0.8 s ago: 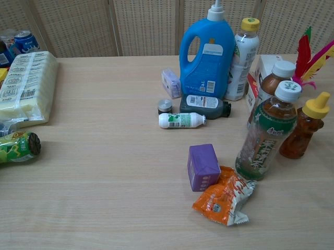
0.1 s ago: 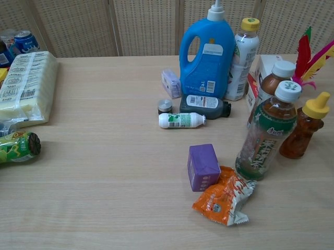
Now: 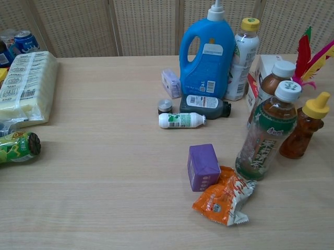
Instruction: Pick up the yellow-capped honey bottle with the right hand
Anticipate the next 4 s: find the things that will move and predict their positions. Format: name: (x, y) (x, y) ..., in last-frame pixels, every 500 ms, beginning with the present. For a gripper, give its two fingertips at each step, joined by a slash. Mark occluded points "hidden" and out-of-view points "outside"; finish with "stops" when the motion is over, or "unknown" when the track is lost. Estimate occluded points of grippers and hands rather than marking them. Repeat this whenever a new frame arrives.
yellow-capped honey bottle: (304, 128) (304, 128) (304, 128) (304, 128) (305, 127) (314, 117) (333, 93) (333, 30) (333, 0)
right gripper: outside outside (318, 88)/(329, 130) (303, 98)/(312, 135) (295, 107)/(301, 136) (304, 104)/(309, 124) (325, 82)/(331, 101) outside outside

